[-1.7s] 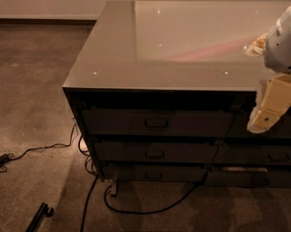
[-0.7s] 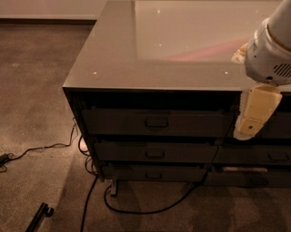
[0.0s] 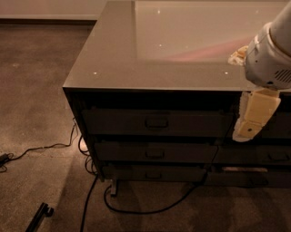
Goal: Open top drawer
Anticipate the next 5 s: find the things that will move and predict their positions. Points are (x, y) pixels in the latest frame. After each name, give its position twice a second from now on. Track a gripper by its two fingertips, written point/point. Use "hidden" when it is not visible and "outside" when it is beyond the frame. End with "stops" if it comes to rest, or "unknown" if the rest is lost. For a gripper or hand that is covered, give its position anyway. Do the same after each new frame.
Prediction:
robot gripper: (240, 139)/(230, 61) (222, 138)/(210, 66) (205, 138)/(191, 70) (198, 138)/(184, 73) (198, 138)/(184, 75) (195, 138)/(181, 81) (193, 138)/(180, 85) (193, 140)/(181, 87) (196, 144)/(181, 90) (198, 150)/(182, 94) (192, 153)/(176, 99)

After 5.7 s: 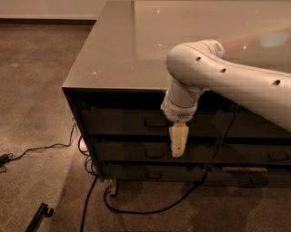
gray drawer with metal handle: (157, 122) (157, 122) (157, 122) (157, 122) (157, 122) (157, 122) (157, 122) (157, 122) (157, 123) (157, 125) (158, 128)
robot gripper: (176, 155)/(162, 107) (178, 158)/(167, 110) (177, 155)/(174, 111) (179, 152)/(176, 109) (180, 148)/(178, 107) (180, 146)/(178, 106) (177, 150)/(176, 110) (176, 145)/(174, 113) (176, 137)/(175, 121) (177, 133)/(177, 125) (178, 132)/(177, 126)

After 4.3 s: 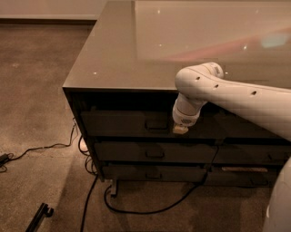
gray drawer with metal handle: (157, 124) (158, 127) (158, 129) (158, 130) (158, 130) (158, 130) (158, 130) (158, 133) (158, 137) (159, 140) (159, 144)
green chip bag: hidden hidden hidden hidden (156, 93) (156, 93) (156, 93) (156, 97) (156, 101) (157, 105) (157, 109)
robot gripper: (177, 133)/(176, 124) (178, 133)/(177, 125) (179, 141)/(178, 125) (182, 154)/(179, 125) (184, 168)/(180, 125) (182, 169)/(178, 126) (181, 169)/(177, 126) (181, 164)/(178, 137) (182, 163)/(179, 145) (184, 167)/(180, 151) (185, 171)/(181, 156)

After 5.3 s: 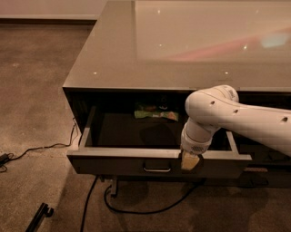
gray drawer with metal handle: (159, 142) (159, 140) (159, 140) (159, 143) (159, 150) (159, 153) (159, 149) stops
green chip bag: (157, 107) (156, 105) (156, 105) (157, 108) (157, 117) (158, 120) (157, 115) stops
robot gripper: (186, 169)/(182, 151) (188, 183)/(184, 140) (193, 193)/(187, 141) (193, 190)/(189, 152) (196, 187)/(192, 173) (197, 193)/(192, 175) (196, 188)/(192, 169) (198, 205)/(192, 151) (200, 207)/(192, 147) (201, 201)/(194, 140) (201, 187)/(197, 134)

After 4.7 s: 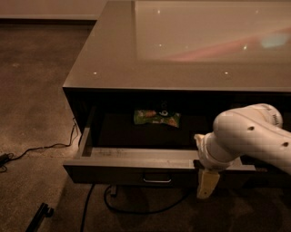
gray drawer with metal handle: (159, 147) (159, 147) (159, 147) (159, 147) (159, 147) (159, 147) (159, 148) (159, 152) (159, 155) stops
green chip bag: (157, 113) (157, 113) (157, 113) (157, 113) (157, 113) (157, 113) (157, 113) (157, 119) (158, 122) stops
robot gripper: (201, 197)/(196, 137) (201, 182)/(198, 132) (200, 165)/(198, 138) (201, 155)/(200, 145) (199, 152)/(197, 147) (195, 154)/(193, 149) (190, 158)/(188, 154) (193, 165)/(191, 161) (197, 173)/(195, 168) (199, 178)/(197, 173) (199, 178)/(196, 173)

